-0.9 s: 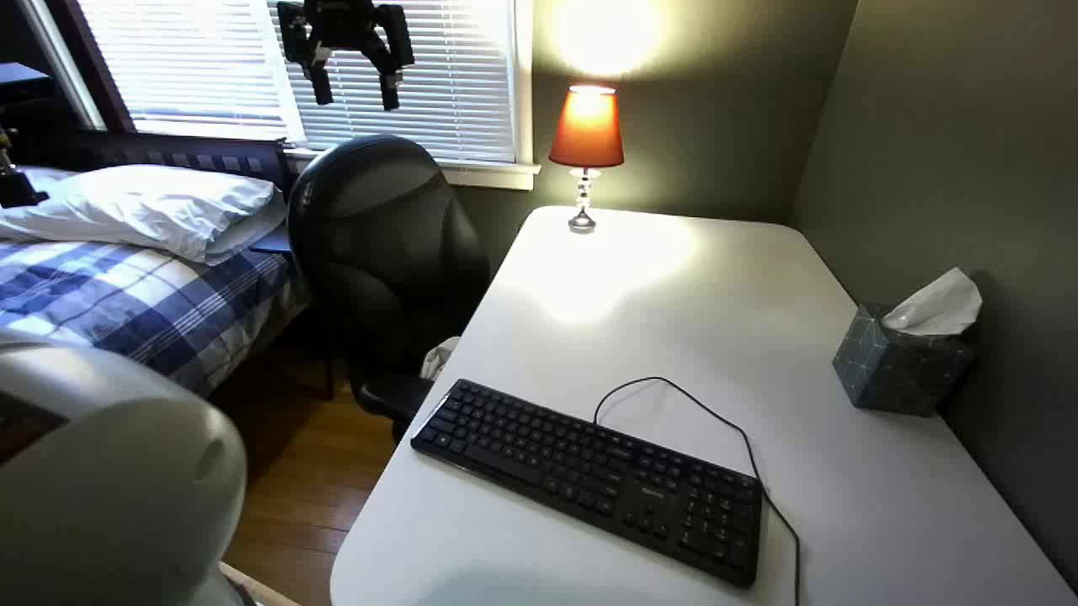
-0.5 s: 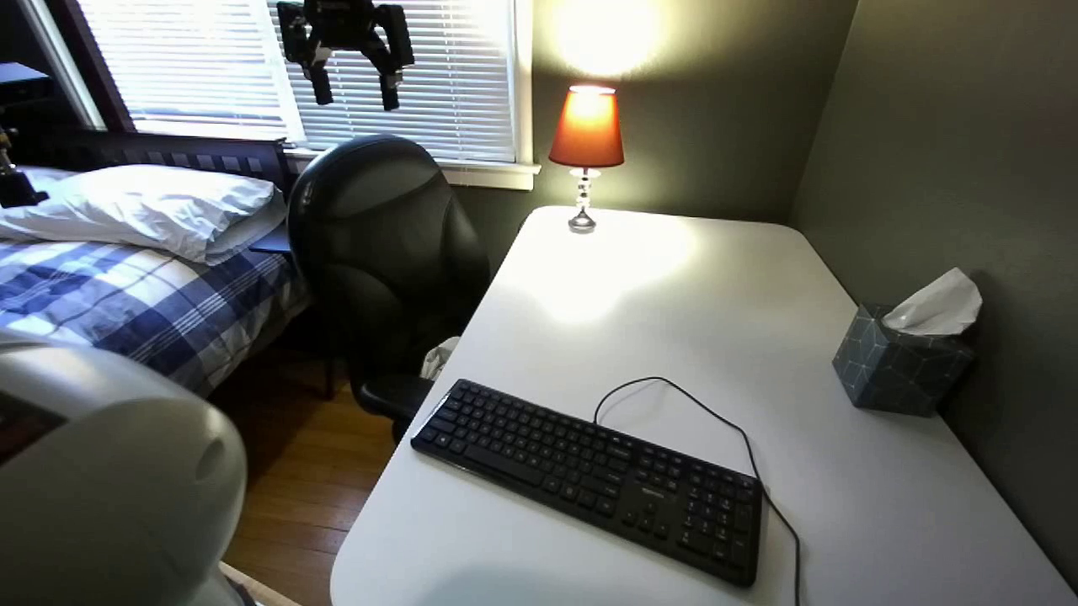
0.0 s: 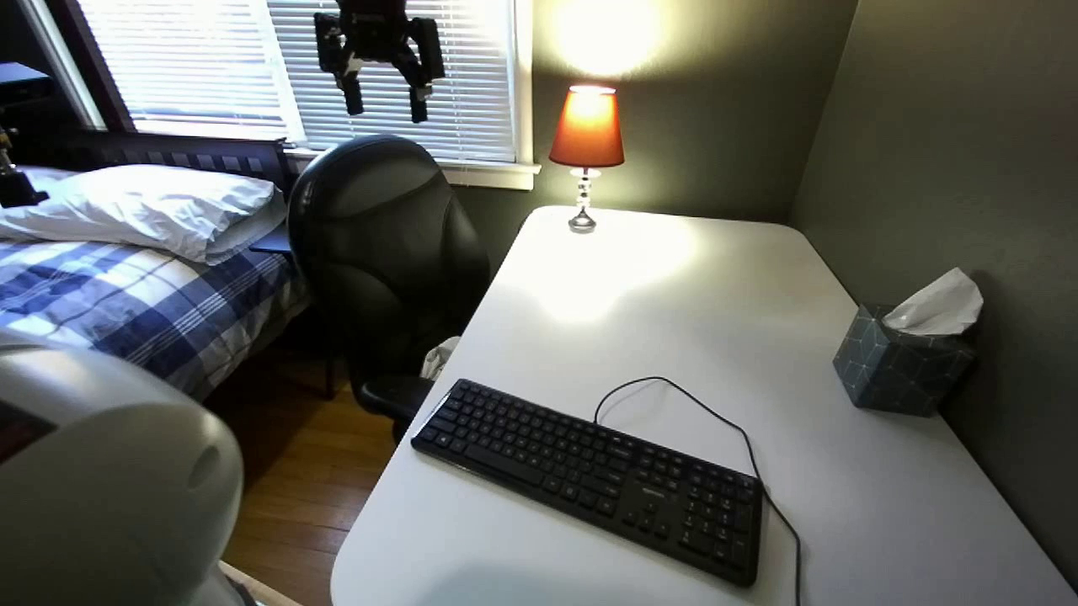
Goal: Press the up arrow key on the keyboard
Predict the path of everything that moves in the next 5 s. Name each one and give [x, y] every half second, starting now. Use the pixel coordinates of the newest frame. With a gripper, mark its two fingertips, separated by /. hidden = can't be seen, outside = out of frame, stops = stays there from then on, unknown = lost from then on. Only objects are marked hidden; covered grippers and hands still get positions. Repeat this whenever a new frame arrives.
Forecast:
gripper: [421, 121]/[361, 114] [511, 171]/[455, 157] [580, 219]/[514, 207] [623, 250]/[552, 241] [623, 246]/[552, 238] [659, 301]/[581, 294] [686, 374]/[608, 364] [686, 416]/[611, 404] [693, 466]/[629, 452] [682, 503]/[663, 498] [674, 512]/[673, 512]

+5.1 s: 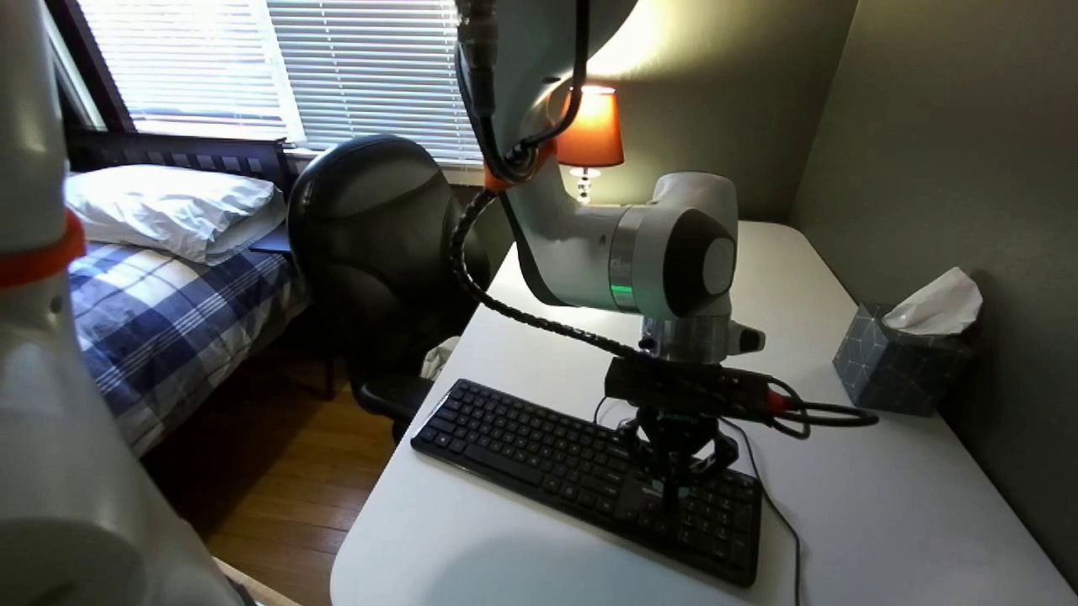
gripper: [672, 513]/[671, 512] [658, 511]/[657, 511] [656, 504]/[656, 504] [655, 505]/[654, 505] [652, 507]/[651, 506] [649, 506]/[649, 506] [649, 506]/[649, 506] [662, 500]/[661, 499] [693, 487]/[663, 480] [717, 470]/[642, 451] [732, 434]/[648, 412]

